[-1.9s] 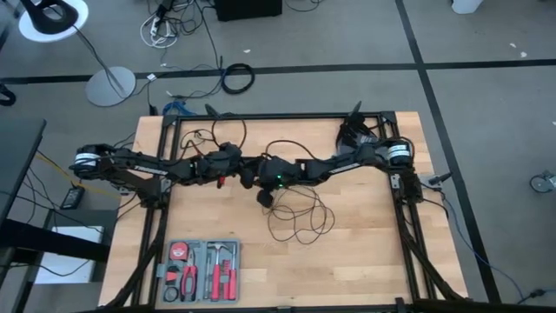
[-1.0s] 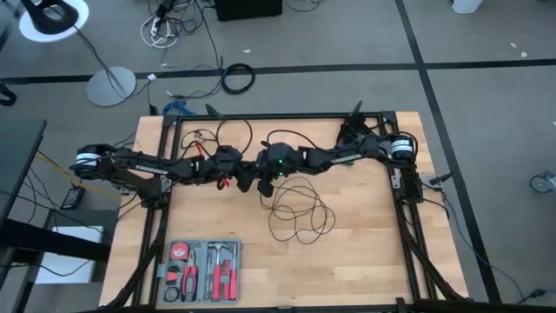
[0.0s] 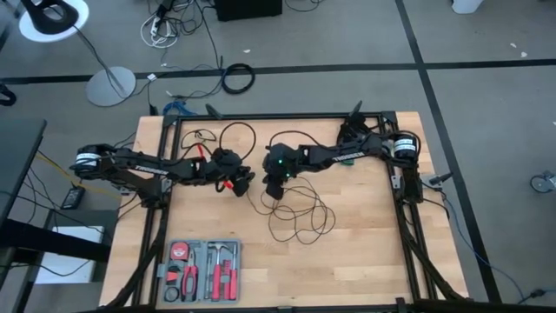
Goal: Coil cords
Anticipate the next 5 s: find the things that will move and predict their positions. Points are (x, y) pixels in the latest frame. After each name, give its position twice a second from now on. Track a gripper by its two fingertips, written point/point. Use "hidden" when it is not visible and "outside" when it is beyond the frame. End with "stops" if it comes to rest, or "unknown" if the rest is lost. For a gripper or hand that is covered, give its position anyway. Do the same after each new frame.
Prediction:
robot's right gripper: (263, 183)/(263, 181) (259, 192)/(261, 187) (253, 198)/(255, 191) (251, 202)/(253, 196) (256, 197)/(256, 197) (254, 191)/(254, 191) (252, 182)/(252, 182) (265, 177)/(265, 177) (257, 197)/(258, 193) (253, 205)/(255, 197) (257, 192)/(257, 192)

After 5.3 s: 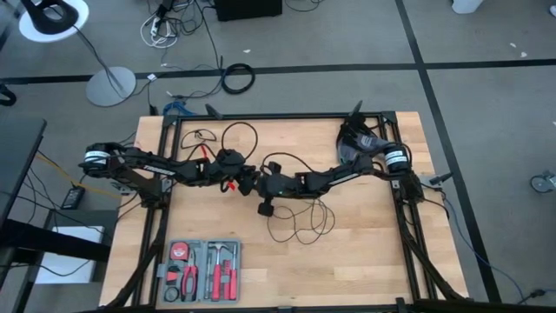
robot's left gripper: (252, 168)/(252, 168) (250, 170)/(250, 170) (254, 171)/(254, 171) (254, 169)/(254, 169) (245, 163)/(245, 163) (240, 156)/(240, 156) (243, 154)/(243, 154) (253, 161)/(253, 161) (254, 160)/(254, 160) (251, 155)/(251, 155) (252, 154)/(252, 154)
robot's right gripper: (252, 186)/(252, 186) (265, 172)/(265, 172) (267, 182)/(267, 182) (267, 186)/(268, 183) (268, 186)/(269, 183) (268, 185)/(268, 185) (256, 191)/(256, 191) (247, 190)/(247, 190) (250, 189)/(250, 189) (260, 183)/(260, 183) (257, 186)/(257, 186)

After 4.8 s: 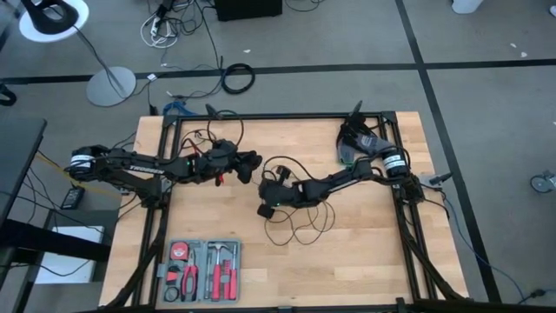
robot's left gripper: (251, 154)/(251, 154) (250, 157)/(250, 157) (250, 164)/(250, 164) (245, 165)/(245, 165) (246, 172)/(246, 172) (248, 170)/(248, 170) (249, 172)/(249, 172) (254, 168)/(254, 168) (256, 168)/(256, 168) (254, 166)/(254, 166) (250, 166)/(250, 166)
robot's right gripper: (260, 185)/(260, 185) (257, 182)/(257, 182) (262, 176)/(262, 176) (257, 177)/(257, 177) (264, 163)/(264, 163) (260, 170)/(260, 170) (251, 158)/(251, 158) (252, 163)/(252, 163) (255, 164)/(255, 164) stops

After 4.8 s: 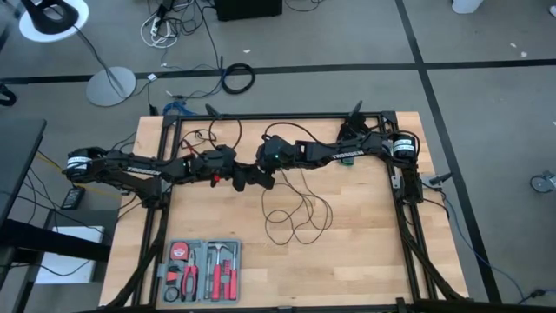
robot's right gripper: (255, 165)/(255, 163) (256, 170)/(258, 164) (261, 184)/(263, 179) (260, 185)/(262, 180) (258, 171)/(258, 171) (252, 165)/(252, 165) (258, 166)/(258, 166) (263, 170)/(264, 168) (269, 173)/(271, 168) (279, 182)/(281, 177) (293, 192)/(294, 185)

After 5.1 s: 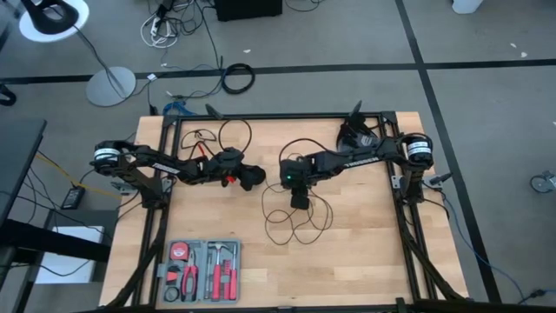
robot's right gripper: (293, 191)/(294, 184) (292, 184)/(293, 177) (311, 199)/(314, 193) (305, 188)/(309, 183) (269, 183)/(271, 178) (265, 189)/(267, 184) (267, 182)/(270, 177) (271, 176)/(274, 172) (273, 182)/(275, 179) (270, 186)/(270, 186) (257, 185)/(257, 185)

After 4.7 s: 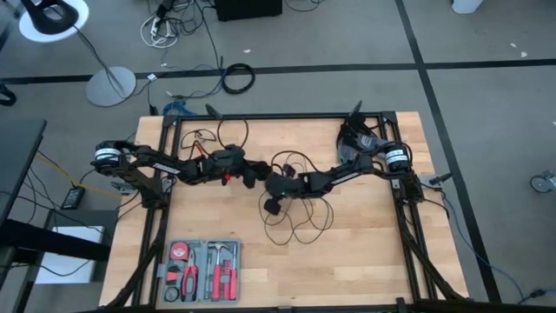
robot's right gripper: (266, 188)/(266, 188) (256, 179)/(256, 179) (267, 166)/(267, 166) (276, 177)/(277, 175) (274, 175)/(276, 172) (275, 166)/(276, 163) (273, 164)/(274, 161) (269, 162)/(270, 158) (272, 163)/(273, 157) (272, 162)/(272, 161) (282, 163)/(282, 163)

